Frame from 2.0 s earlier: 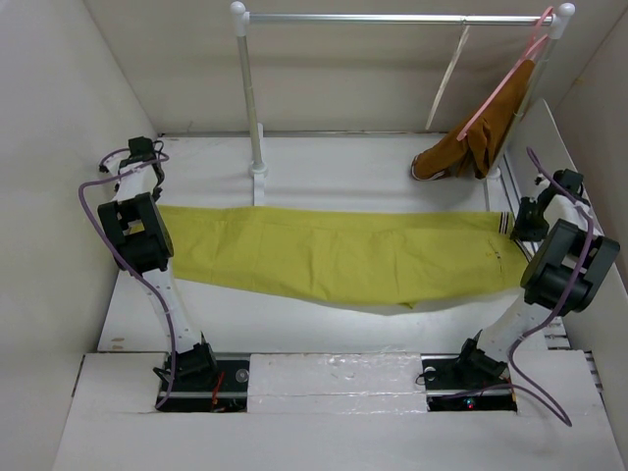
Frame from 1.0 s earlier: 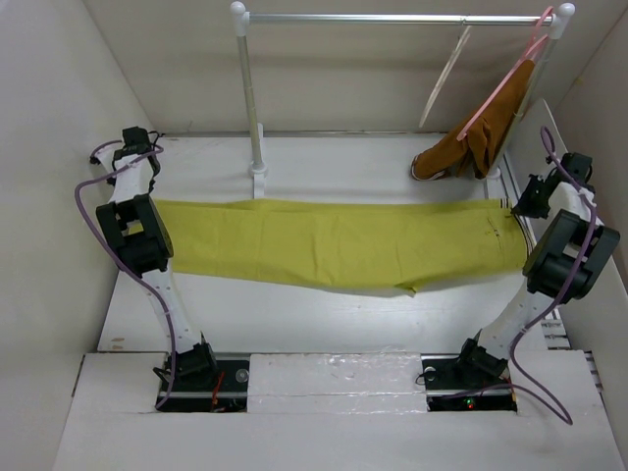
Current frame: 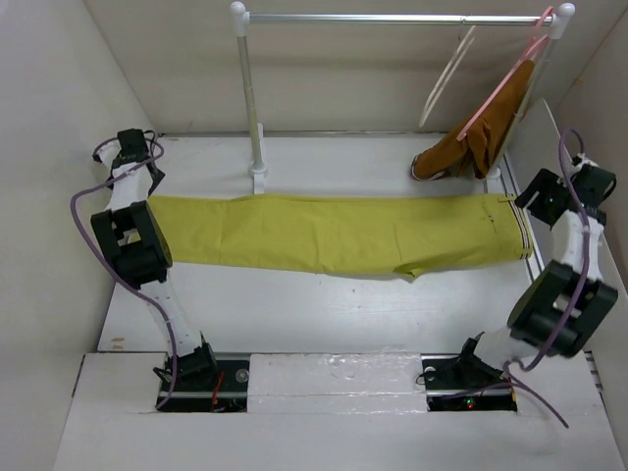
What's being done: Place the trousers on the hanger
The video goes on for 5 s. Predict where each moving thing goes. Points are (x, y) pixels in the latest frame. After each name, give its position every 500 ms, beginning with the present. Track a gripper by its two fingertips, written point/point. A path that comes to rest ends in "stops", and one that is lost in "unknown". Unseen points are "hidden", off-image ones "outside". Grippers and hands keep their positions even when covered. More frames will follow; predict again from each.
yellow-green trousers: (338, 234) (338, 234) (335, 234) (328, 248) (345, 263) (365, 273) (341, 273) (292, 274) (292, 274) (288, 274) (283, 274)
robot's left gripper: (141, 201)/(154, 186) (295, 215)/(300, 213) (285, 241)/(288, 240) (284, 252)/(286, 251) (330, 300)/(333, 300) (390, 331)/(392, 332) (240, 205)/(242, 202) (172, 193)/(176, 189) (251, 227)/(264, 220) (207, 257)/(215, 248) (226, 224)/(235, 215)
robot's right gripper: (517, 200)/(537, 212) (506, 252)/(519, 269) (506, 246)/(506, 246) (502, 231)/(502, 231) (532, 191)/(532, 191) (488, 179)/(488, 179) (353, 169)/(353, 169) (202, 244)/(216, 227) (327, 254)/(327, 254) (371, 299)/(375, 296) (370, 302)/(375, 298)

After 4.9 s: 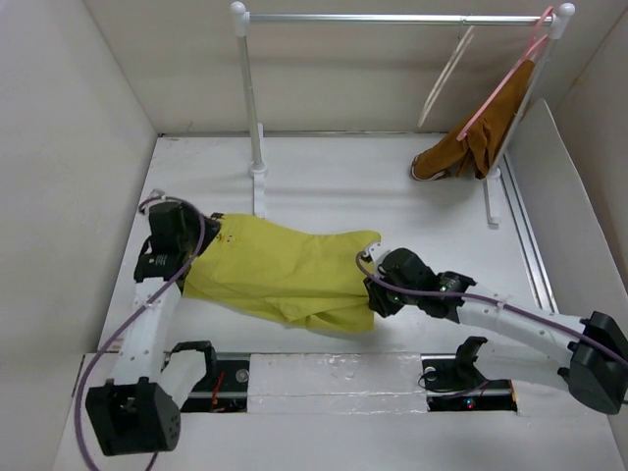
robot's left gripper: (212, 235)/(220, 225) (324, 233)/(337, 229) (369, 253)/(383, 252) (362, 257)/(376, 256) (359, 257)/(372, 256) (359, 257)/(372, 255) (361, 254)/(372, 253) (361, 253)/(371, 251) (362, 248)/(372, 246) (363, 248)/(372, 246) (352, 218)/(366, 216)
robot's right gripper: (370, 305)/(374, 300) (370, 296)/(373, 294) (367, 302)/(371, 298) (372, 299)/(372, 299) (379, 338)/(379, 338) (377, 327)/(382, 322) (370, 305)/(374, 303) (378, 297)/(381, 295) (381, 311)/(381, 311) (382, 323)/(382, 323) (366, 303)/(366, 303)

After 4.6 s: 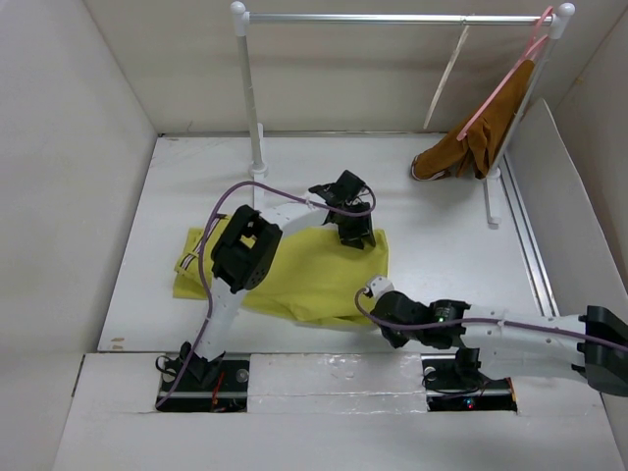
cream plastic hanger: (447, 75) (447, 75) (447, 75) (447, 75) (448, 74) (450, 71) (443, 115) (404, 192) (405, 208) (407, 209) (397, 247)
robot's left gripper: (362, 247)/(373, 244) (341, 211)/(351, 210) (283, 282)/(287, 281) (283, 276)/(288, 275) (288, 271)/(294, 270) (293, 254)/(301, 253) (327, 175)/(349, 173) (384, 210)/(406, 203) (404, 215)/(423, 204) (415, 223)/(419, 221) (387, 266)/(390, 264)
robot's right gripper: (384, 333)/(386, 331) (359, 292)/(359, 292) (363, 279)/(369, 274) (440, 63)/(475, 57) (424, 108)/(443, 105) (457, 99)/(457, 99) (450, 143)/(450, 143) (431, 226)/(431, 226) (426, 236)/(426, 236) (412, 255)/(419, 250) (406, 275)/(420, 262)

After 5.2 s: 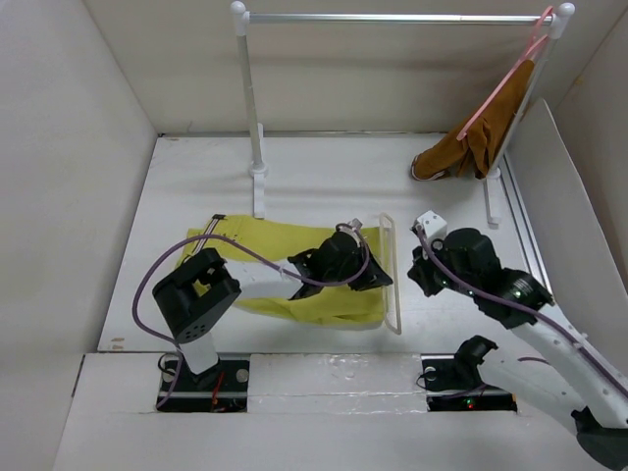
yellow-green trousers: (287, 272) (287, 272) (287, 272) (289, 271) (319, 266) (337, 266) (339, 266) (343, 264) (346, 264) stops
cream plastic hanger: (389, 273) (384, 277) (381, 278) (380, 276) (373, 273) (368, 272) (364, 270) (351, 268) (343, 267) stops
robot's left gripper: (389, 281)/(392, 280) (382, 287)/(385, 286) (385, 285)/(388, 284) (382, 283)/(385, 282) (377, 280)/(380, 280) (370, 280)/(373, 279) (367, 279)/(371, 278) (348, 273)/(351, 272) (346, 272)/(349, 271) (340, 273)/(343, 272) (340, 265)/(343, 265)
robot's right gripper: (407, 272)/(407, 272) (393, 262)/(395, 262) (383, 265)/(389, 263) (381, 263)/(381, 263) (415, 247)/(415, 247) (428, 255)/(452, 252) (429, 281)/(429, 281) (442, 272)/(442, 272) (448, 270)/(448, 270) (449, 278)/(449, 278) (445, 282)/(445, 282)

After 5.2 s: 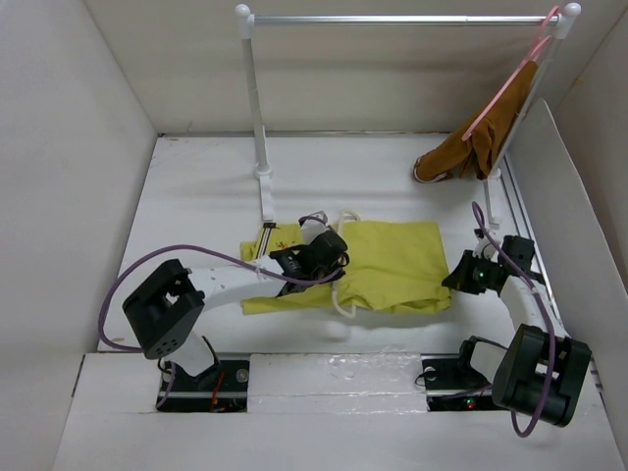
yellow-green trousers: (348, 268) (349, 267) (347, 265) (351, 252) (357, 243) (356, 239) (358, 236) (379, 178) (413, 117) (411, 112) (448, 114)
cream plastic hanger: (339, 264) (338, 265) (349, 255) (360, 227) (364, 216) (362, 213) (367, 207) (385, 136) (416, 64) (421, 66) (471, 63)
robot's left gripper: (336, 268)/(339, 267) (334, 268)/(337, 268) (349, 254)/(352, 254) (362, 217)/(365, 217) (364, 218)/(368, 217) (364, 217)/(368, 217) (356, 176)/(390, 171) (295, 169)/(328, 158) (309, 226)/(345, 223) (311, 237)/(346, 235) (322, 239)/(357, 239)
robot's right gripper: (446, 282)/(446, 282) (449, 281)/(449, 281) (432, 241)/(446, 236) (376, 254)/(386, 237) (347, 267)/(354, 253) (344, 258)/(348, 253) (345, 241)/(349, 238) (360, 157)/(364, 156) (383, 84)/(388, 86) (391, 81)/(395, 84) (442, 73)/(445, 78)

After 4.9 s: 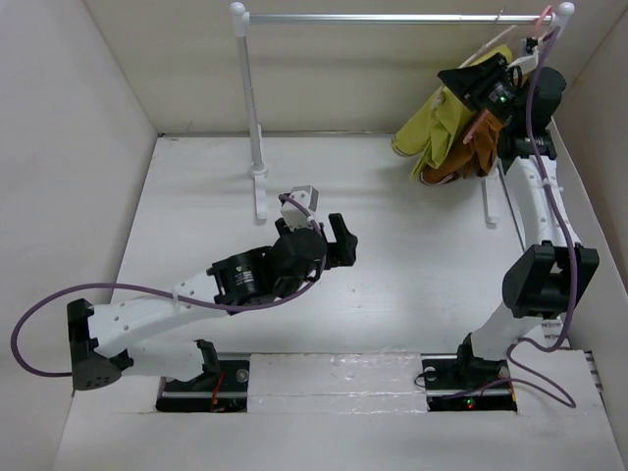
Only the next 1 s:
robot's left gripper: (321, 239)/(356, 238) (323, 242)/(362, 240) (304, 248)/(339, 244)
robot's right gripper: (439, 72)/(443, 77) (456, 89)/(478, 93) (417, 216)/(443, 194)

